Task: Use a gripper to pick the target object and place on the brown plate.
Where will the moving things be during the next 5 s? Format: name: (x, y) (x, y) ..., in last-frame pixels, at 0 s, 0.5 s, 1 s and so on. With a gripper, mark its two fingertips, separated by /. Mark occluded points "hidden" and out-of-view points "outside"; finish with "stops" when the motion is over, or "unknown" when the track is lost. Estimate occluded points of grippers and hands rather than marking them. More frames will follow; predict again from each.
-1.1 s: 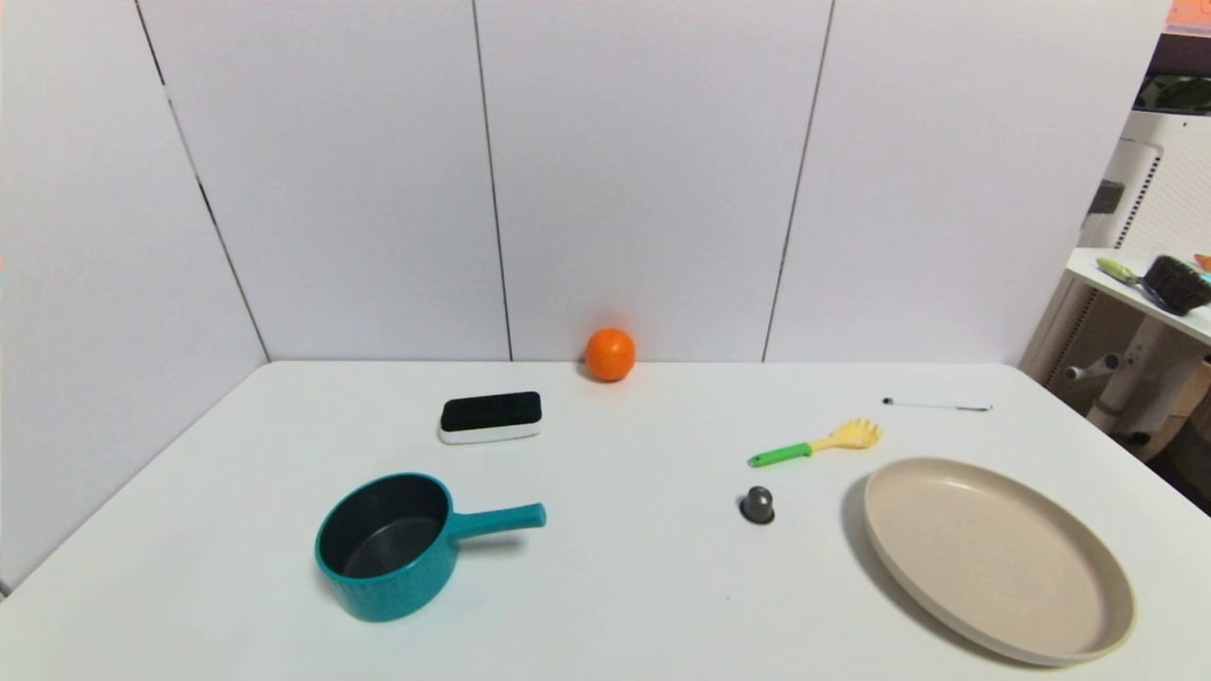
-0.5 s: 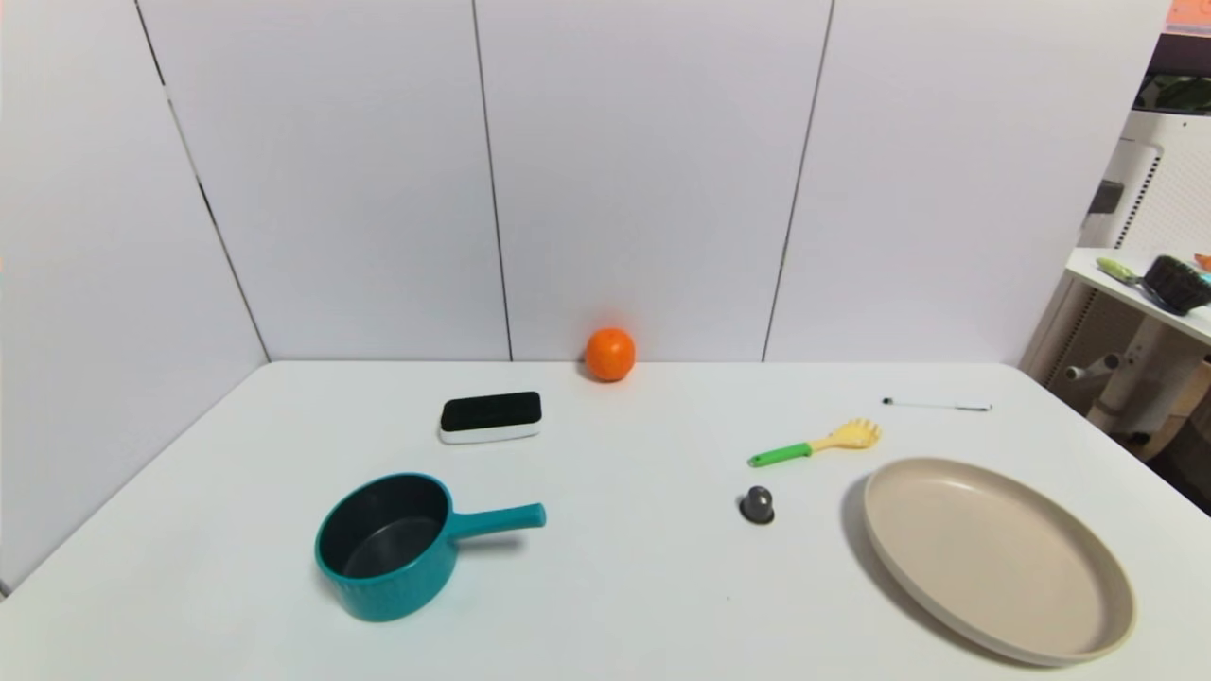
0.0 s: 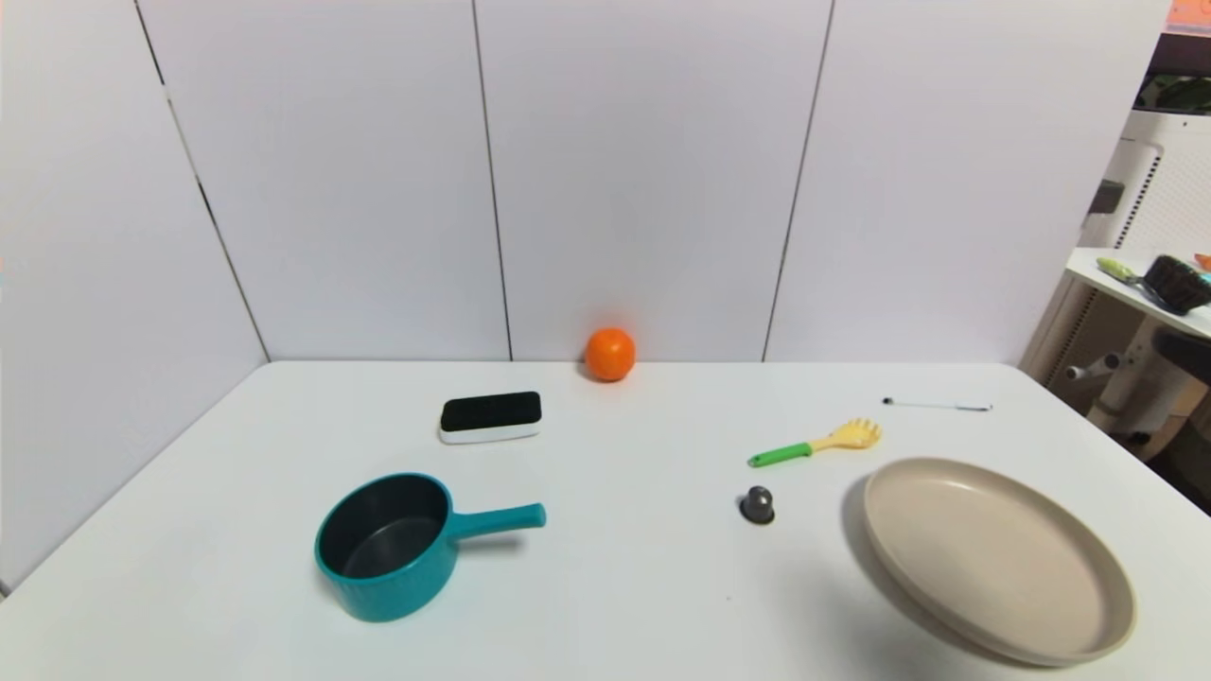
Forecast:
teal saucepan: (403, 543) (403, 543) (403, 543) (403, 543) (403, 543) (405, 543) (428, 549) (432, 551) (441, 533) (542, 412) (797, 345)
black robot gripper: outside (710, 282)/(789, 225) (514, 415)/(592, 323) (358, 539)/(436, 420) (308, 624)/(388, 498) (321, 650)/(398, 523) (334, 657)/(406, 541) (370, 608)/(400, 562) (380, 567)/(407, 529) (485, 438)/(512, 407) (737, 362)/(765, 337)

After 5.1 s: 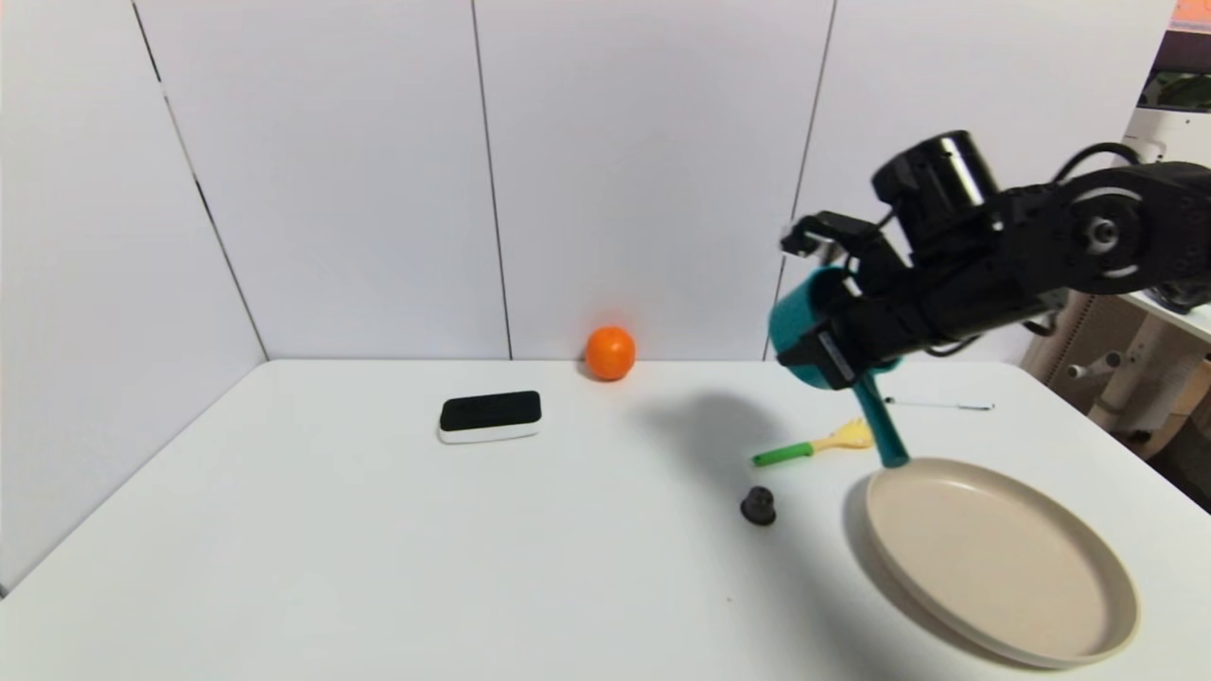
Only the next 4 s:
teal saucepan: (838, 342) (1025, 440) (1027, 489) (970, 517) stops
black robot gripper: (778, 358)/(806, 333) (945, 446)/(974, 421) (959, 490)/(996, 456) (971, 507)/(1047, 458) (1027, 490)/(1114, 458) outside outside outside outside

